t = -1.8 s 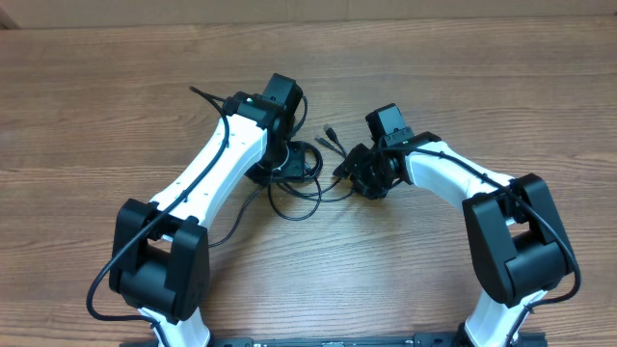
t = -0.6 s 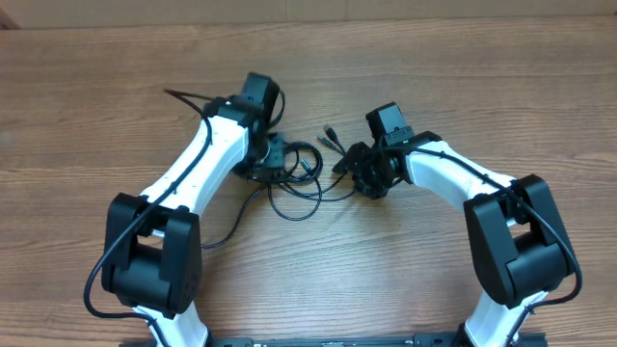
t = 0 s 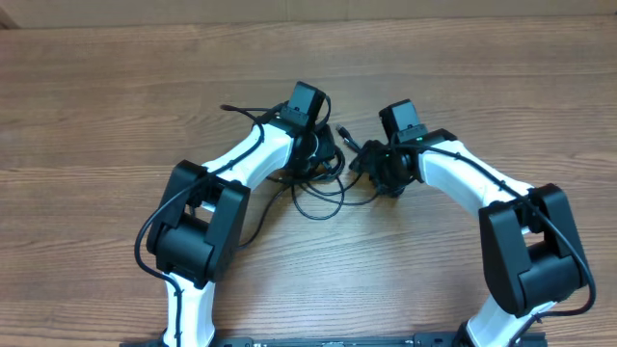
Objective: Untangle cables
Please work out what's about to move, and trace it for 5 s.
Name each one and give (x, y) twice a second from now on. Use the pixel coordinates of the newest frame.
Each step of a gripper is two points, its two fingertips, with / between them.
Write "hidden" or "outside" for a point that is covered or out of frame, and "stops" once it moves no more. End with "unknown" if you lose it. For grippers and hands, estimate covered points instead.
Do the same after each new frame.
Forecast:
tangled black cables: (308, 183) (314, 180) (324, 180) (319, 176) (309, 173) (301, 174) (291, 176) (281, 177) (274, 178) (268, 179) (272, 171)
robot's left gripper: (320, 154)/(332, 150) (328, 146)/(343, 139) (335, 154)/(344, 152) (339, 154)/(339, 154) (330, 146)/(330, 146) (321, 144)/(321, 144) (298, 116)/(298, 116) (276, 112)/(276, 112) (257, 114)/(257, 114) (255, 114)/(255, 114) (202, 123)/(202, 123)
robot's right gripper: (351, 170)/(373, 185) (366, 149)/(387, 165) (393, 155)/(417, 174) (394, 156)/(418, 175) (381, 157)/(408, 181) (370, 158)/(381, 170) (383, 166)/(395, 178) (368, 162)/(381, 176) (300, 171)/(322, 181) (277, 170)/(295, 174) (320, 169)/(320, 169)

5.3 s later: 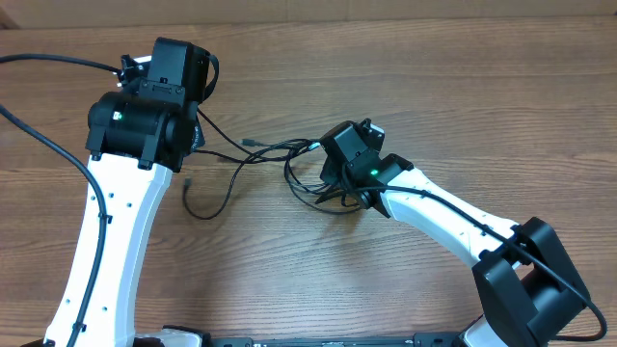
tangled black cables: (275, 166) (284, 185) (290, 187) (293, 179) (289, 173) (272, 164) (265, 173) (261, 184) (266, 186) stops
robot's left gripper: (153, 132)/(153, 132) (135, 133)/(135, 133) (217, 143)/(245, 143) (285, 166)/(306, 167) (263, 178)/(263, 178) (223, 122)/(223, 122) (171, 128)/(171, 128) (218, 132)/(240, 126) (279, 155)/(289, 158) (307, 153)/(319, 158) (313, 169)/(323, 174)
robot's right gripper: (339, 169)/(339, 169) (361, 159)/(361, 159) (321, 160)/(321, 160) (328, 148)/(328, 148) (343, 146)/(343, 146) (361, 156)/(361, 156) (347, 169)/(347, 169) (315, 150)/(315, 150) (322, 143)/(322, 143) stops

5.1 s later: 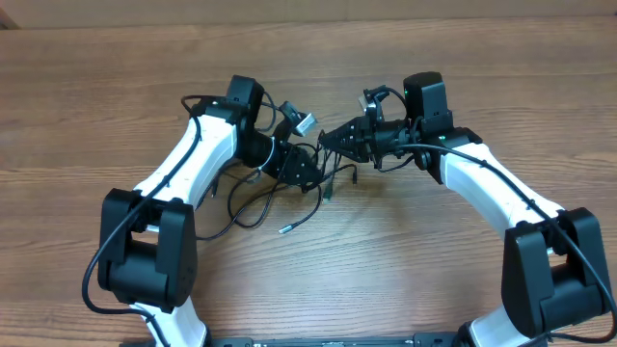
tangled black cables: (270, 186) (272, 185) (251, 173) (261, 182) (262, 187) (263, 191) (265, 193) stops
robot's left gripper: (313, 174)/(321, 177) (297, 172)/(297, 172) (222, 130)/(222, 130) (173, 168)/(189, 159) (241, 161)/(262, 162) (285, 186)/(299, 190) (300, 194)/(313, 202) (290, 197)/(300, 202) (269, 187)/(284, 192) (284, 192)/(299, 198) (304, 193)/(314, 202)
robot's right gripper: (322, 143)/(322, 143) (328, 151)/(328, 151) (349, 162)/(349, 162) (359, 166)/(359, 166) (359, 164)/(359, 164) (358, 164)/(359, 164) (352, 166)/(364, 176) (331, 175)/(347, 183) (318, 166)/(342, 170) (323, 183)/(332, 185) (319, 184)/(319, 184)

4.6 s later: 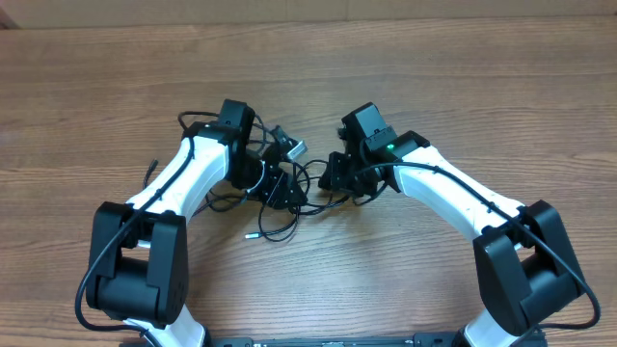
tangled black cables: (270, 193) (268, 193) (268, 193) (269, 193) (271, 193) (272, 193) (273, 193) (273, 192) (271, 189) (259, 182) (262, 183)
robot's left gripper: (293, 194)/(305, 202) (303, 193)/(313, 202) (311, 196)/(320, 206) (316, 195)/(327, 207) (317, 188)/(331, 200) (325, 186)/(341, 197) (316, 184)/(333, 194) (312, 188)/(330, 203) (317, 190)/(337, 204) (301, 187)/(302, 188) (300, 157)/(305, 161)
robot's right gripper: (322, 186)/(330, 188) (322, 180)/(322, 180) (335, 180)/(335, 180) (344, 173)/(344, 173) (344, 173)/(344, 173) (344, 173)/(344, 173) (344, 173)/(344, 173) (343, 172)/(343, 172) (341, 170)/(342, 171) (345, 167)/(345, 167) (326, 157)/(326, 157)

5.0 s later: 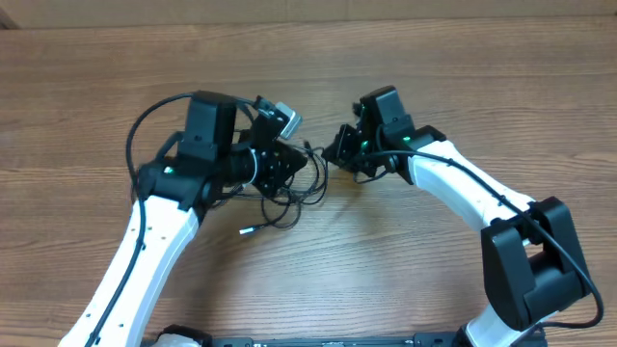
tangled black cables: (262, 183) (255, 180) (255, 180) (245, 180) (240, 181) (235, 180) (229, 180) (237, 199) (239, 201) (239, 203) (238, 208)
robot's left gripper: (300, 157)/(305, 161) (303, 183)/(318, 190) (303, 175)/(319, 179) (305, 167)/(305, 167) (292, 167)/(292, 168) (279, 183)/(279, 183) (192, 114)/(193, 114) (225, 124)/(280, 123) (103, 167)/(146, 129) (109, 169)/(151, 133) (109, 169)/(151, 133)
robot's right gripper: (326, 157)/(326, 157) (337, 151)/(348, 158) (329, 152)/(355, 170) (311, 157)/(341, 169) (318, 156)/(324, 165) (334, 159)/(352, 170) (344, 150)/(373, 170) (368, 174)/(406, 190) (325, 133)/(354, 140) (235, 205)/(235, 205) (242, 224)/(252, 222)

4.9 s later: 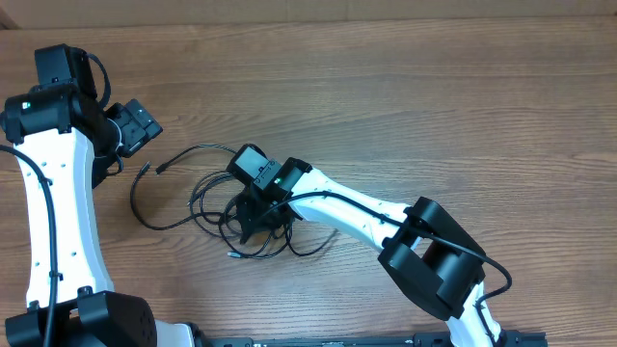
tangled black cables: (238, 207) (237, 209) (249, 196) (301, 141) (302, 141) (303, 141) (303, 141) (296, 158) (289, 175) stops
robot's left gripper: (109, 169)/(151, 133) (109, 169)/(151, 133) (109, 169)/(151, 133) (109, 169)/(151, 133) (109, 169)/(151, 133) (144, 148)/(178, 121) (321, 145)/(323, 145) (265, 208)/(265, 208) (289, 147)/(292, 147) (307, 159)/(309, 160) (293, 149)/(304, 150)
robot's right gripper: (247, 228)/(251, 227) (236, 180)/(258, 182) (236, 224)/(236, 224) (305, 154)/(306, 154) (368, 125)/(372, 126) (471, 133)/(509, 158) (471, 112)/(507, 140) stops

